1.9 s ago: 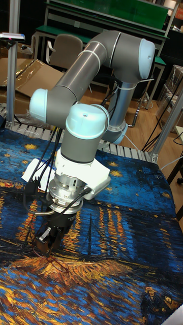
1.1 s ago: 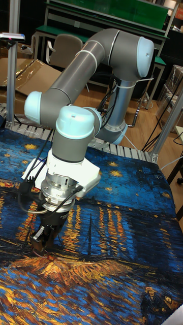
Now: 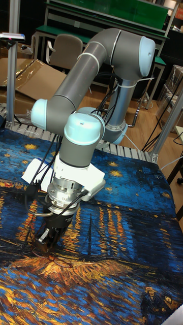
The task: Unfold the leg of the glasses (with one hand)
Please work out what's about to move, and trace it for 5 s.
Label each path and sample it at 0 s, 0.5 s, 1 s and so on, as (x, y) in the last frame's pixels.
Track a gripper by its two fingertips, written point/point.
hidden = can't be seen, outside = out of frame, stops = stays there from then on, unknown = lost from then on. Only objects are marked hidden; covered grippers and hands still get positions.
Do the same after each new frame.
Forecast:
red-framed glasses: (51, 251) (51, 251) (51, 251) (51, 252) (51, 252) (51, 252) (52, 251) (50, 247) (47, 243) (46, 239) (45, 236)
robot gripper: (45, 253)/(49, 252) (47, 255)/(51, 254) (49, 257)/(53, 256) (48, 257)/(52, 256) (47, 256)/(51, 255) (49, 253)/(53, 253) (51, 250)/(54, 250) (48, 242)/(51, 242) (45, 235)/(48, 235) (45, 226)/(48, 227) (46, 218)/(49, 219)

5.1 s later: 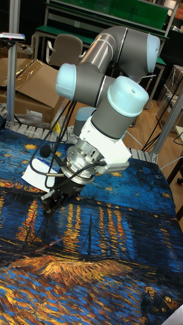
red-framed glasses: (44, 235) (43, 233) (41, 231) (40, 230) (43, 233) (45, 236) (47, 240) (49, 242) (52, 244) (54, 247) (55, 247)
robot gripper: (46, 216)/(49, 217) (44, 213)/(46, 214) (41, 209)/(44, 210) (40, 206)/(42, 208) (45, 210)/(47, 212) (49, 214)/(51, 216) (55, 224)/(57, 225) (55, 225)/(58, 226) (55, 226)/(58, 228) (55, 228)/(58, 229) (56, 225)/(58, 226)

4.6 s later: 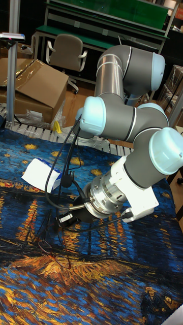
robot gripper: (55, 228)/(58, 230) (56, 224)/(58, 226) (56, 221)/(59, 222) (56, 223)/(59, 224) (57, 225)/(60, 226) (60, 236)/(63, 237) (63, 244)/(65, 245) (61, 243)/(64, 244) (59, 241)/(62, 242) (56, 236)/(59, 237) (52, 231)/(55, 232)

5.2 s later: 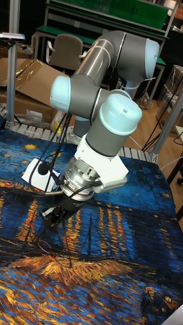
red-framed glasses: (55, 247) (55, 247) (55, 246) (56, 244) (56, 243) (53, 240) (50, 238) (48, 237) (48, 236) (49, 235) (49, 234)
robot gripper: (51, 229)/(54, 230) (56, 232)/(59, 233) (56, 233)/(59, 234) (56, 232)/(58, 233) (55, 231)/(58, 232) (48, 228)/(51, 228) (39, 223)/(43, 223) (43, 224)/(46, 224) (50, 223)/(54, 223) (58, 221)/(62, 222) (67, 219)/(70, 220)

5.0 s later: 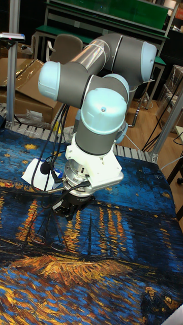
red-framed glasses: (49, 234) (49, 234) (49, 234) (49, 234) (51, 233) (53, 232) (53, 231) (53, 231) (53, 232) stops
robot gripper: (67, 219)/(70, 220) (59, 221)/(63, 221) (52, 222)/(56, 223) (49, 223)/(53, 223) (56, 219)/(59, 219) (62, 215)/(66, 215) (68, 214)/(72, 214) (70, 215)/(73, 215) (68, 217)/(72, 217) (66, 218)/(69, 218) (62, 219)/(65, 219)

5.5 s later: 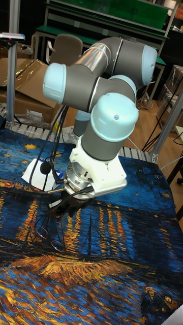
red-framed glasses: (51, 233) (51, 233) (52, 232) (55, 231) (57, 230) (56, 230) (55, 229) (55, 228) (58, 230) (60, 231) (61, 232)
robot gripper: (58, 220)/(61, 220) (56, 220)/(59, 221) (56, 220)/(59, 221) (58, 218)/(61, 219) (60, 217)/(63, 218) (60, 215)/(62, 216) (59, 214)/(62, 214) (60, 211)/(63, 212) (63, 214)/(66, 215) (66, 216)/(70, 217) (68, 217)/(71, 218)

